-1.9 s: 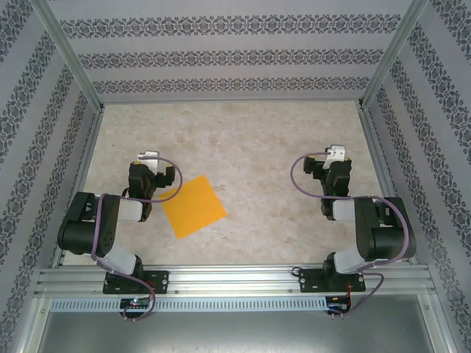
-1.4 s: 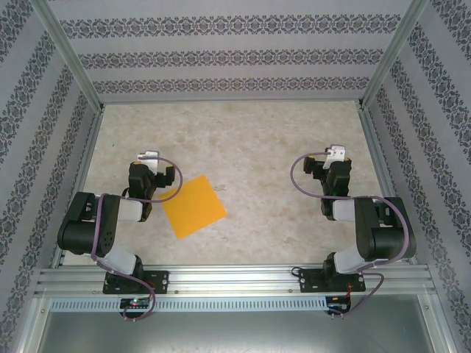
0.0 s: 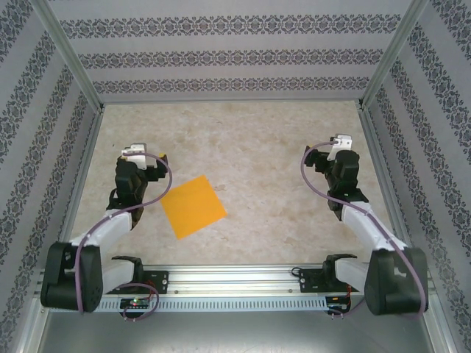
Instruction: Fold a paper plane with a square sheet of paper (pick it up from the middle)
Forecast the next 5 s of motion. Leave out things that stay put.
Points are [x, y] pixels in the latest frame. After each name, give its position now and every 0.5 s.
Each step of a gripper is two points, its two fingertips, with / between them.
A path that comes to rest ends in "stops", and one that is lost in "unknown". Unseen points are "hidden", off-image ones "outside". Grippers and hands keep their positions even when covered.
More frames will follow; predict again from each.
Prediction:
orange square paper sheet: [192, 206] [192, 206] [192, 206] [192, 206] [196, 205] [216, 200] [235, 195] stops
robot's left gripper: [133, 155]/[160, 155] [126, 156]/[151, 145] [131, 171]/[156, 162] [132, 182]/[157, 174] [129, 183]/[155, 175] [151, 193]/[172, 183] [175, 197]/[196, 188] [176, 197]/[197, 190] [171, 194]/[192, 186] stops
robot's right gripper: [312, 146]/[338, 149] [284, 157]/[301, 167] [231, 180]/[255, 183] [195, 192]/[216, 193] [181, 190]/[197, 193] [196, 181]/[210, 185] [238, 175]/[254, 182] [242, 195]/[258, 201] [236, 185]/[261, 188] [229, 188]/[254, 190] [225, 193]/[250, 195]

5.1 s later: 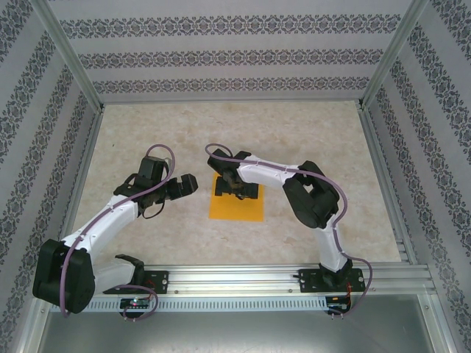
orange square paper sheet: [238, 196] [238, 196] [235, 196] [231, 186] [231, 183] [236, 191] [240, 196] stops
robot's left gripper: [172, 193]/[194, 185] [174, 194]/[195, 187] [174, 194]/[196, 187] [174, 194]/[196, 187] [176, 192]/[198, 185] [189, 198]/[210, 191] [204, 197]/[224, 193] [205, 194]/[225, 189] [198, 190]/[220, 185] [190, 189]/[212, 182] [183, 189]/[206, 182]
robot's right gripper: [225, 193]/[249, 196] [224, 194]/[248, 197] [224, 194]/[245, 196] [230, 190]/[239, 190] [228, 177]/[236, 182] [237, 192]/[249, 200] [244, 193]/[258, 199] [238, 194]/[249, 199] [237, 194]/[246, 199] stops

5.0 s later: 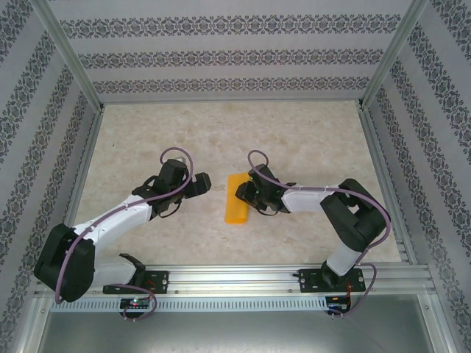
orange square paper sheet: [237, 198] [225, 200] [226, 199] [232, 191] stops
robot's left gripper: [184, 189]/[206, 181] [185, 197]/[208, 191] [192, 199]/[214, 193] [199, 194]/[220, 188] [200, 195]/[221, 188] [201, 194]/[222, 187] [202, 194]/[223, 188] [206, 194]/[219, 189] [204, 193]/[211, 190] [199, 186]/[205, 183] [199, 187]/[206, 183]
robot's right gripper: [238, 195]/[245, 199] [227, 198]/[233, 203] [229, 197]/[235, 201] [233, 186]/[241, 190] [233, 192]/[244, 194] stops

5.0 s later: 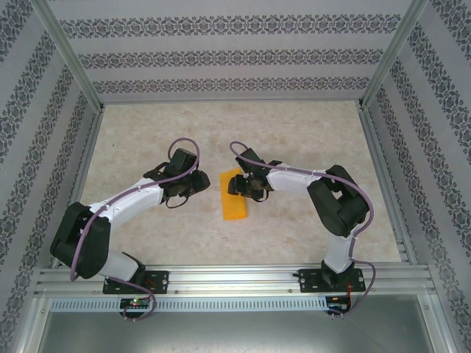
robot's left gripper: [199, 187]/[206, 183] [205, 190]/[209, 188] [220, 188]/[220, 187] [225, 191]/[225, 191] stops
robot's right gripper: [232, 192]/[245, 195] [232, 193]/[245, 195] [233, 193]/[245, 195] [233, 193]/[245, 195] [233, 191]/[246, 194] [231, 179]/[233, 179] [236, 193]/[237, 193] [237, 195]/[239, 196] [241, 203]/[243, 204] [238, 204]/[240, 205] [240, 211]/[242, 213]

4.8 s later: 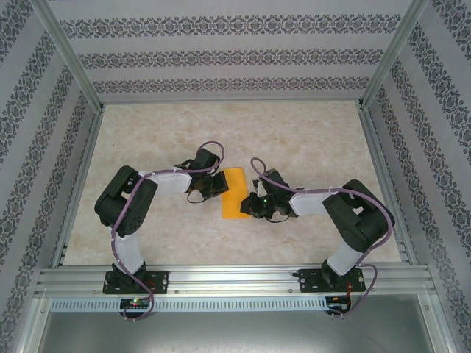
robot's right gripper: [240, 211]/[242, 212] [241, 209]/[243, 210] [243, 205]/[245, 206] [239, 182]/[241, 183] [240, 181]/[242, 183] [241, 179]/[243, 180] [239, 169]/[241, 170] [241, 171]/[243, 172] [239, 167]/[241, 168] [240, 168]/[243, 170] [239, 178]/[242, 180]

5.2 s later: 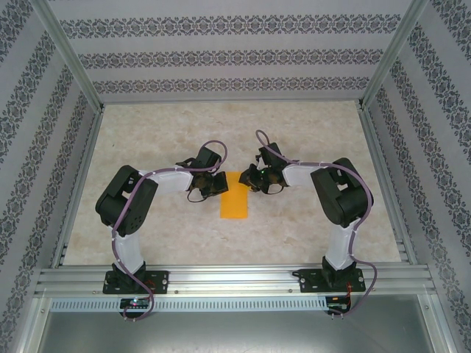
robot's left gripper: [225, 191]/[225, 191] [225, 191]/[225, 191] [225, 191]/[225, 191] [225, 191]/[225, 191] [225, 191]/[225, 191] [224, 191]/[225, 191] [224, 191]/[225, 191] [224, 191]/[225, 191] [219, 191]/[226, 189] [210, 193]/[220, 187] [211, 196]/[222, 190]
robot's right gripper: [239, 183]/[242, 185] [240, 189]/[242, 191] [237, 196]/[241, 198] [236, 206]/[239, 208] [237, 213]/[240, 216] [238, 166]/[241, 169] [237, 169]/[240, 171] [235, 168]/[238, 171] [237, 168]/[242, 172] [239, 180]/[249, 186] [236, 187]/[245, 192]

